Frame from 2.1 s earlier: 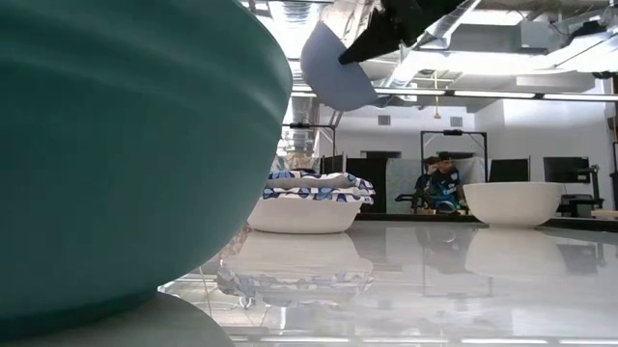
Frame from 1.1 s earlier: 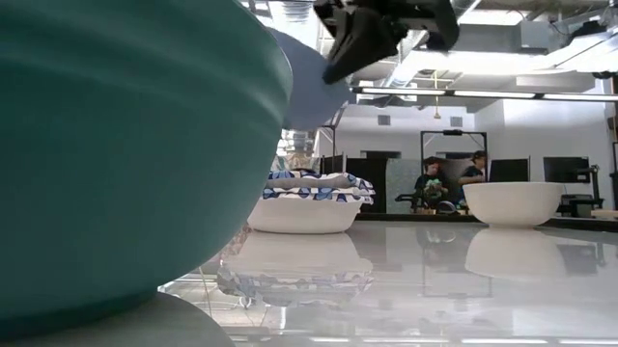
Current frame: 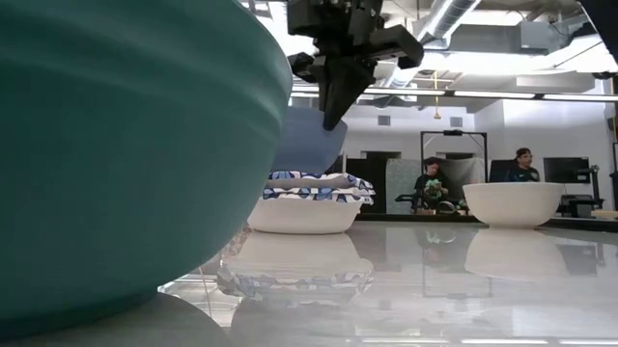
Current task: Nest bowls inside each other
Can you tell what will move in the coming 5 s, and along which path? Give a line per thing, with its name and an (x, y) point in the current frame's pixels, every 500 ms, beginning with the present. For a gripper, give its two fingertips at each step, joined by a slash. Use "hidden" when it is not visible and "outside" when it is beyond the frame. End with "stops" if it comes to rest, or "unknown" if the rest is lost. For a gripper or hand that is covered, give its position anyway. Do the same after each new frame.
blue bowl: (300, 139) (308, 167) (310, 173) (311, 173) (312, 173) stops
robot's right gripper: (329, 126)/(328, 126) (338, 158)/(337, 158) (339, 166)/(338, 166) (340, 166)/(340, 166) (339, 165)/(335, 166) (338, 166)/(333, 166) (332, 165)/(327, 166) (321, 163)/(318, 166) (320, 163)/(319, 166) (317, 161)/(317, 167) (310, 155)/(311, 161)

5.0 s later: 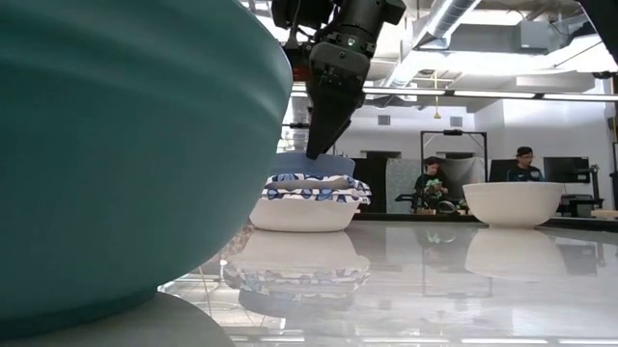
round white bowl: (513, 203) (513, 203) (513, 203) (513, 203) (513, 203) (513, 203) (512, 202) (502, 201) (470, 188) (418, 154) (366, 120)
robot's right gripper: (310, 155)/(311, 161) (311, 125)/(321, 130) (395, 133)/(405, 130) (462, 103)/(478, 100) (472, 158)/(488, 154) (461, 189)/(476, 184) (471, 209)/(482, 204) (476, 211)/(476, 210) (446, 210)/(446, 209) (401, 186)/(401, 186) (344, 119)/(344, 119)

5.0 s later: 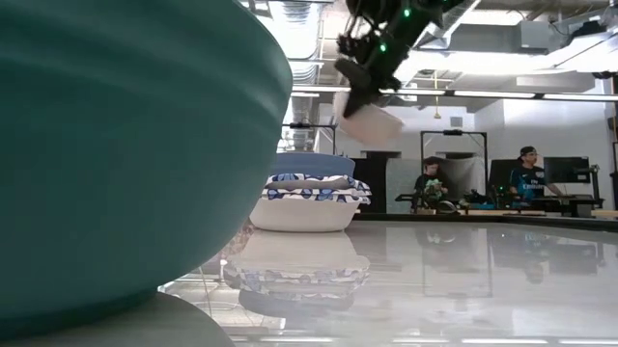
round white bowl: (366, 120) (324, 82) (306, 61) (313, 64) (315, 88) (312, 119) (310, 136) (307, 140) (307, 144) (309, 149) (311, 161)
robot's right gripper: (344, 119)/(344, 119) (315, 88)/(315, 88) (309, 64)/(309, 63) (326, 73)/(325, 73) (329, 105)/(328, 105) (330, 121)/(330, 121) (330, 137)/(329, 137) (322, 144)/(322, 144) (321, 145)/(317, 146) (316, 147)/(313, 148) (317, 146)/(310, 149)

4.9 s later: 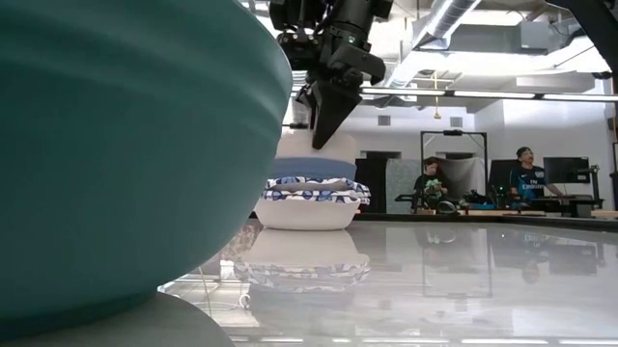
round white bowl: (311, 157) (311, 170) stops
robot's right gripper: (317, 146)/(312, 148) (308, 138)/(302, 142) (335, 137)/(342, 138) (352, 148)/(357, 147) (356, 161)/(360, 159) (347, 144)/(354, 142) (345, 151)/(355, 151) (338, 164)/(356, 164) (336, 176)/(354, 176) (336, 189)/(354, 190) (335, 194)/(351, 196)

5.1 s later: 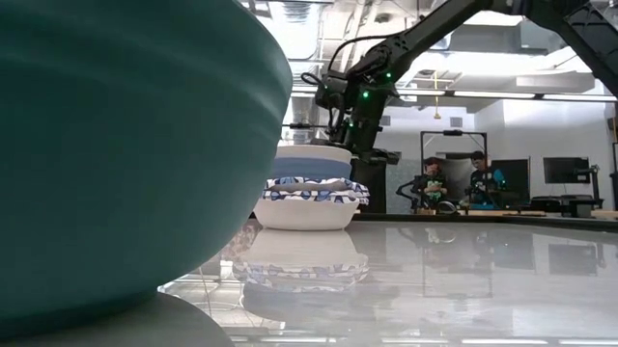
red bowl: hidden hidden hidden hidden (299, 126) (304, 103) (319, 71) (334, 39) (346, 13) hidden hidden
robot's left gripper: (127, 76)/(125, 62) (127, 76)/(125, 62) (126, 76)/(125, 63) (126, 76)/(124, 63) (127, 76)/(125, 63) (127, 76)/(126, 62) (125, 78)/(123, 65) (124, 87)/(121, 76) (127, 88)/(125, 76) (133, 73)/(128, 55) (138, 60)/(133, 40)
robot's right gripper: (335, 194)/(351, 196) (340, 203)/(344, 203) (334, 190)/(334, 190) (321, 162)/(321, 162) (318, 136)/(318, 136) (320, 119)/(321, 119) (324, 96)/(324, 97) (356, 80)/(356, 81) (337, 15)/(337, 15) outside outside

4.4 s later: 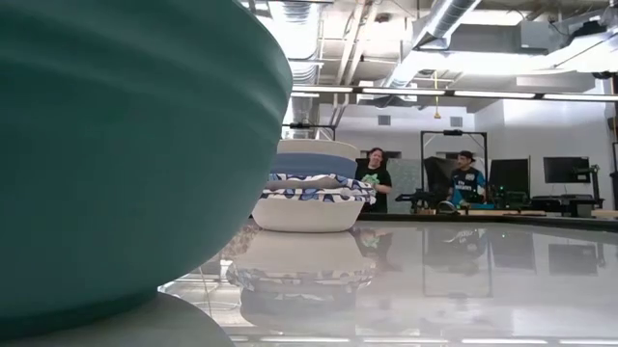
red bowl: hidden hidden hidden (408, 0) (408, 32) (351, 53) (323, 67) (319, 90) (316, 113) (315, 123) (315, 128)
robot's left gripper: (133, 75)/(129, 57) (138, 60)/(133, 40) (139, 59)/(134, 42) (141, 57)/(137, 41) (146, 48)/(144, 31) stops
robot's right gripper: outside outside (330, 22)/(330, 22) (425, 2)/(425, 2) (436, 69)/(436, 70) (373, 82)/(374, 83) (324, 104)/(325, 105) (337, 124)/(337, 124) (335, 137)/(336, 137) stops

